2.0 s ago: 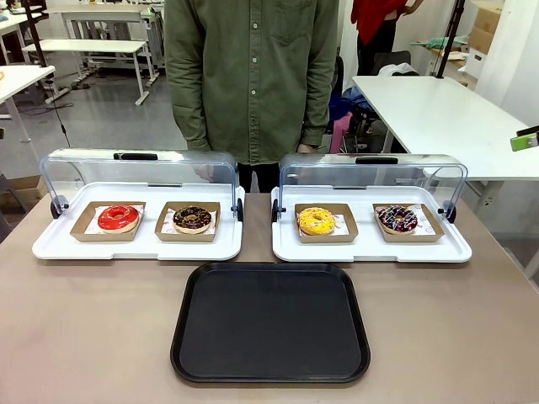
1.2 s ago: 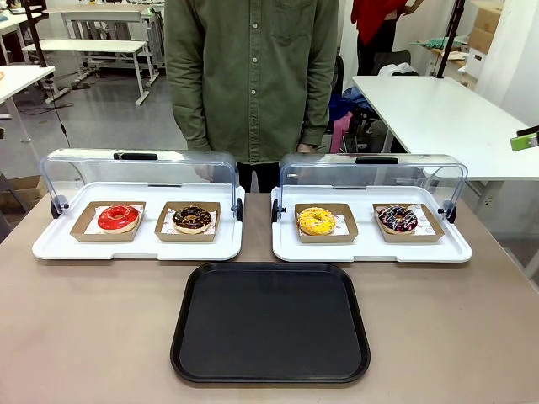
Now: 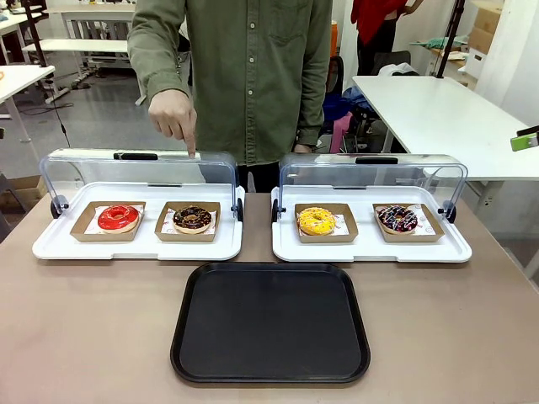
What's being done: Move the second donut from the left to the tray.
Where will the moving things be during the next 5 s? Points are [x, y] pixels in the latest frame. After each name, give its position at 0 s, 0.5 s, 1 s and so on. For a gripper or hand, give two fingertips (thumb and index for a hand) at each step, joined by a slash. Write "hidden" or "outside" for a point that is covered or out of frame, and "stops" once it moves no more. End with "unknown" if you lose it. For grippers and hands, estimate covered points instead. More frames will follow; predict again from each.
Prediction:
hand on the right: [294, 169]/[296, 179] [284, 164]/[289, 175] [284, 163]/[289, 174] [298, 168]/[301, 178] [311, 172]/[313, 182] stops
robot's left gripper: outside/[1, 132] outside/[1, 132] outside/[1, 132] outside/[1, 132] outside/[12, 118] [68, 139]/[79, 114] [122, 199]/[132, 168] [145, 224]/[154, 194] [144, 220]/[154, 189] [154, 232]/[164, 203] [159, 242]/[169, 214]

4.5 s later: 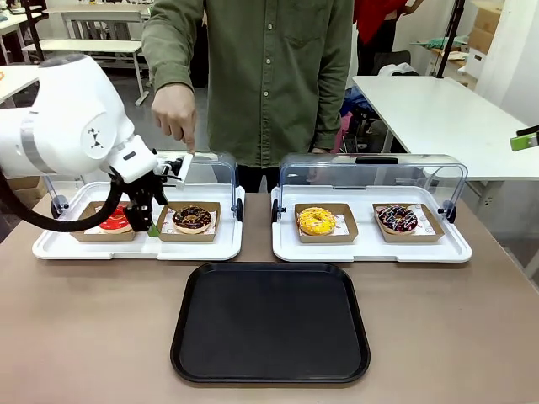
chocolate sprinkle donut in cardboard box: [189, 221] [189, 221] [189, 221] [189, 221] [190, 221] [190, 221] [190, 221] [190, 221] [190, 216] [187, 205] [204, 222]
hand on the left: [191, 130]/[191, 157] [190, 130]/[191, 158] [190, 130]/[191, 159] [190, 130]/[191, 159] [190, 130]/[191, 159] [190, 130]/[191, 159] [197, 128]/[198, 149] [206, 125]/[207, 136] [213, 163]/[211, 172] [213, 172]/[209, 180] [213, 172]/[210, 180]
robot's left gripper: [154, 232]/[164, 203] [159, 242]/[169, 214] [160, 247]/[169, 220] [160, 248]/[169, 221] [165, 244]/[168, 235] [166, 240]/[166, 239] [165, 241]/[166, 240] [166, 239]/[166, 238] [167, 234]/[167, 233] [160, 218]/[160, 218] [177, 247]/[177, 246]

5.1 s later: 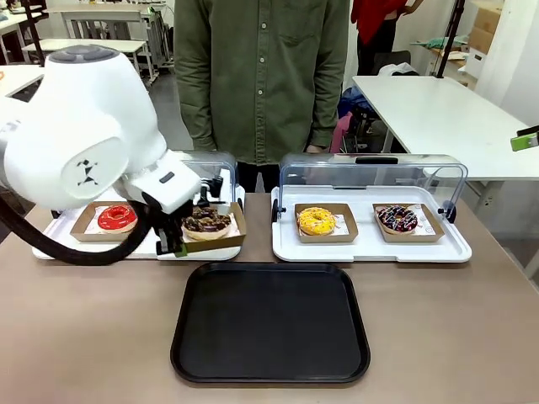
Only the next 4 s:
chocolate sprinkle donut in cardboard box: [208, 227] [242, 254] [268, 282] [274, 298] stops
robot's left gripper: [182, 252]/[182, 251] [217, 281]/[217, 281] [238, 315]/[239, 315] [245, 328]/[245, 327] [247, 331]/[247, 330] [246, 348]/[250, 309] [241, 338]/[245, 296] [242, 328]/[246, 279] [241, 328]/[245, 280]

